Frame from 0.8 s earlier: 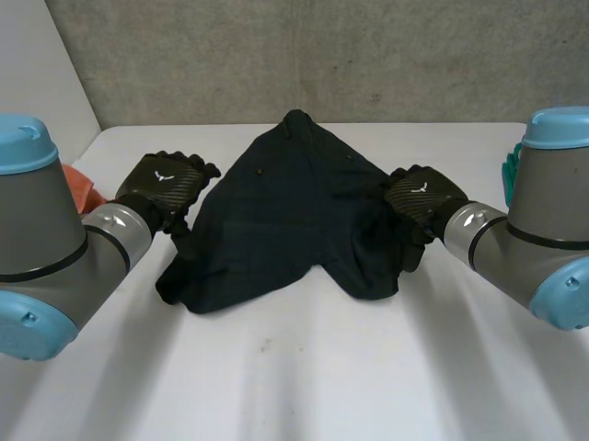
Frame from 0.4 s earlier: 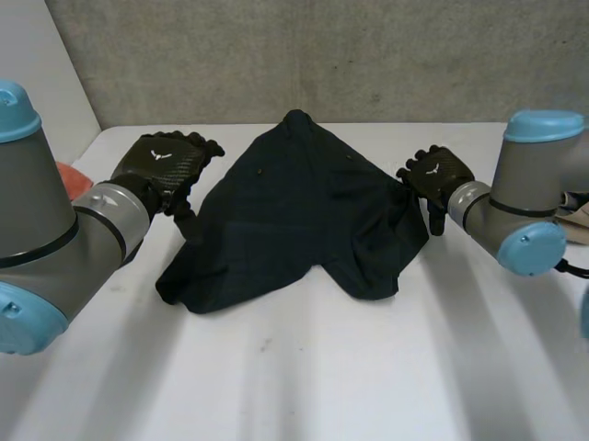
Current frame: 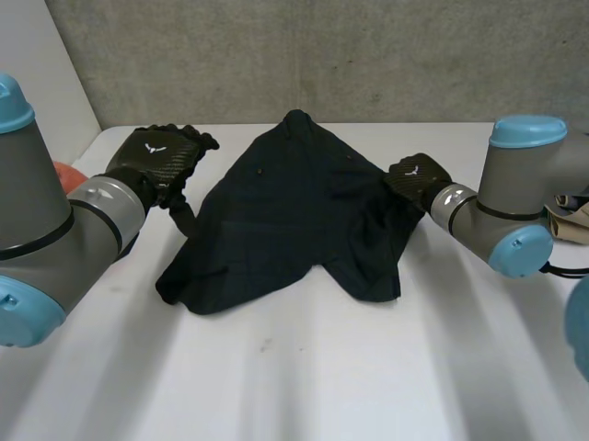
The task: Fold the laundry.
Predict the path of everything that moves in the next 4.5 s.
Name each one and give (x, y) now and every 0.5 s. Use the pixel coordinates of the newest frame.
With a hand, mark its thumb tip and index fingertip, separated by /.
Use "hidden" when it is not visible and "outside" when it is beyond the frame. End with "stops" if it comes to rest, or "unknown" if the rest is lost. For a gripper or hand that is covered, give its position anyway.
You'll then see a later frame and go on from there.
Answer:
dark shorts: (293, 220) (262, 234) (249, 239) (252, 239) (228, 241) (186, 244) (165, 248) (227, 255) (288, 263) (338, 269)
left gloved robot hand: (194, 234)/(216, 146) (134, 175)/(143, 72) (149, 242)/(163, 146) (174, 287)/(191, 235) (168, 232)/(178, 207) (155, 158)/(161, 138) (150, 110)/(153, 90) (171, 165)/(182, 124) (193, 220)/(211, 158) (210, 264)/(235, 185)
right gloved robot hand: (409, 204)/(388, 186) (264, 256)/(231, 183) (314, 257)/(276, 184) (367, 233)/(342, 195) (332, 250)/(320, 212) (295, 289)/(291, 227) (277, 312)/(279, 231) (332, 267)/(328, 186) (387, 222)/(377, 141) (432, 186)/(417, 105)

